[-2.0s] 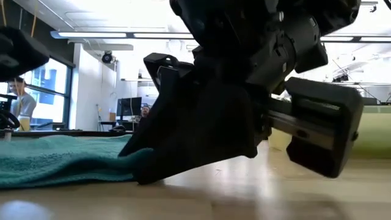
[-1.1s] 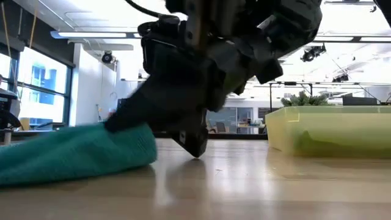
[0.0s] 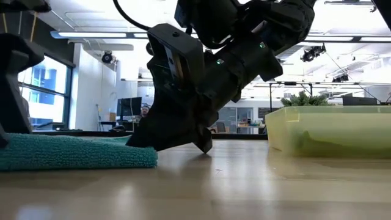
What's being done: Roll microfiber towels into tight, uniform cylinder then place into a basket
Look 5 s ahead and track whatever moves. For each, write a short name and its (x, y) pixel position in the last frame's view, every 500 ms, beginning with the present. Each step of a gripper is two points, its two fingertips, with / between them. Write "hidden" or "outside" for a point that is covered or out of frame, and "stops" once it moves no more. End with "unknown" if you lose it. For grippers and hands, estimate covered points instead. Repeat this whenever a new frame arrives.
teal microfiber towel: (68, 152) (68, 153) (67, 154) (67, 154) (70, 152) (73, 149) (74, 143) (74, 138) (73, 136) (70, 135) (67, 134)
robot's left gripper: (24, 118)/(0, 123) outside outside outside outside (10, 47)/outside (40, 70)/(0, 59) (67, 101)/(54, 105) (67, 76)/(45, 74) (44, 114)/(11, 118) (29, 116)/(14, 119)
robot's right gripper: (129, 157)/(129, 157) (139, 120)/(141, 131) (137, 105)/(134, 99) (131, 162)/(131, 144) (148, 180)/(146, 173) (147, 172)/(147, 173) (147, 153)/(148, 154) (158, 173)/(158, 173) (158, 176)/(158, 176) (158, 177)/(158, 178) (155, 175)/(156, 176)

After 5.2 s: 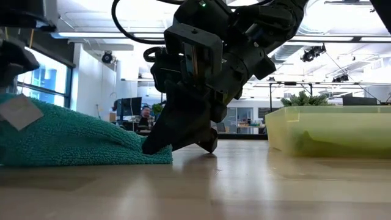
teal microfiber towel: (66, 134) (66, 134) (68, 139) (68, 141) (73, 148) (81, 147) (73, 143) (80, 151) (79, 150) (78, 149) (73, 152)
robot's left gripper: (6, 131)/outside outside (55, 82)/(37, 89) (38, 92)/(16, 97) (26, 124)/(0, 134) (13, 126)/(12, 127) outside outside outside outside outside
robot's right gripper: (154, 174)/(155, 175) (154, 174)/(155, 175) (154, 174)/(154, 175) (154, 174)/(154, 174) (153, 173)/(154, 174) (153, 171)/(153, 172) (151, 157)/(151, 158) (167, 131)/(163, 137) (146, 109)/(138, 98) (148, 147)/(140, 132) (154, 186)/(146, 172)

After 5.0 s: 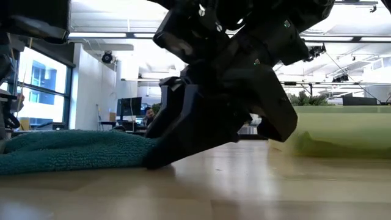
teal microfiber towel: (73, 152) (72, 149) (92, 146) (92, 146) (98, 149) (95, 149) (86, 149) (82, 149) (78, 152) (76, 155) (85, 149)
robot's left gripper: outside outside outside (53, 88)/(28, 85) (44, 136)/(24, 153) (8, 151)/(7, 152) outside outside outside outside outside
robot's right gripper: (154, 186)/(146, 172) (153, 182)/(153, 182) (178, 167)/(178, 167) (178, 166)/(178, 167) (177, 169)/(177, 170) (183, 115)/(176, 123) (198, 94)/(185, 87) (167, 118)/(150, 108) (156, 152)/(136, 128) (156, 176)/(150, 167) (186, 181)/(186, 181)

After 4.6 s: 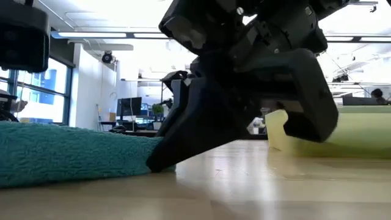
teal microfiber towel: (76, 155) (87, 147) (88, 146) (95, 156) (95, 149) (94, 152) (89, 158) (87, 154) (96, 146) (103, 145) (104, 147)
robot's left gripper: outside outside (7, 25)/outside (3, 140)/outside outside outside outside outside outside (70, 108)/(48, 105) (56, 149)/(42, 148)
robot's right gripper: (156, 175)/(155, 173) (188, 172)/(187, 172) (182, 164)/(182, 164) (180, 167)/(181, 168) (192, 88)/(180, 101) (157, 123)/(143, 109) (164, 164)/(148, 143) (164, 175)/(158, 168) (172, 163)/(172, 164) (180, 154)/(180, 155) (181, 152)/(181, 154)

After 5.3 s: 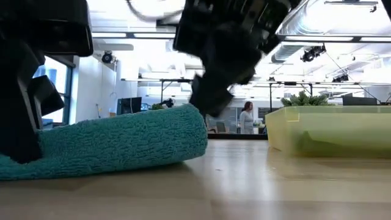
teal microfiber towel: (105, 145) (105, 145) (99, 150) (100, 146) (102, 140) (109, 139) (118, 145) (126, 145) (130, 144) (123, 149) (123, 146)
robot's left gripper: (9, 163)/(7, 163) (2, 169)/outside (6, 169)/(4, 169) (10, 152)/(8, 150) outside (60, 64)/(38, 56) (87, 117)/(70, 119) (71, 152)/(65, 154) (63, 157)/(62, 158) (58, 158)/(56, 158) (64, 114)/(59, 112)
robot's right gripper: (194, 101)/(189, 116) (201, 85)/(184, 79) (178, 133)/(163, 117) (176, 169)/(165, 154) (180, 170)/(179, 170) (190, 159)/(190, 159) (188, 158)/(187, 158) (187, 140)/(184, 145) (191, 91)/(176, 88) (184, 159)/(172, 141) (186, 171)/(184, 168)

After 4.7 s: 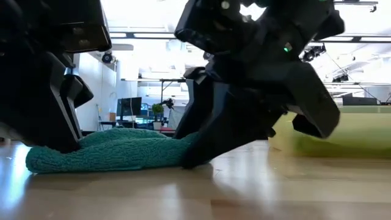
teal microfiber towel: (119, 152) (126, 143) (148, 125) (148, 125) (152, 125) (152, 126) (151, 127) (153, 129) (152, 113) (147, 124) (144, 136)
robot's left gripper: (56, 156)/(54, 156) (60, 85)/(50, 79) outside (114, 107)/(111, 107) (127, 84)/(125, 84) (80, 123)/(75, 125) (112, 78)/(108, 79) (127, 100)/(121, 106) (121, 98)/(121, 99) (117, 101)/(117, 101) (84, 140)/(83, 140)
robot's right gripper: (183, 169)/(174, 153) (189, 165)/(188, 164) (175, 107)/(175, 107) (171, 104)/(172, 104) (173, 105)/(173, 105) (174, 105)/(174, 105) (174, 106)/(174, 106) (176, 108)/(176, 108) (177, 106)/(177, 106) (177, 105)/(177, 105) (180, 129)/(180, 129)

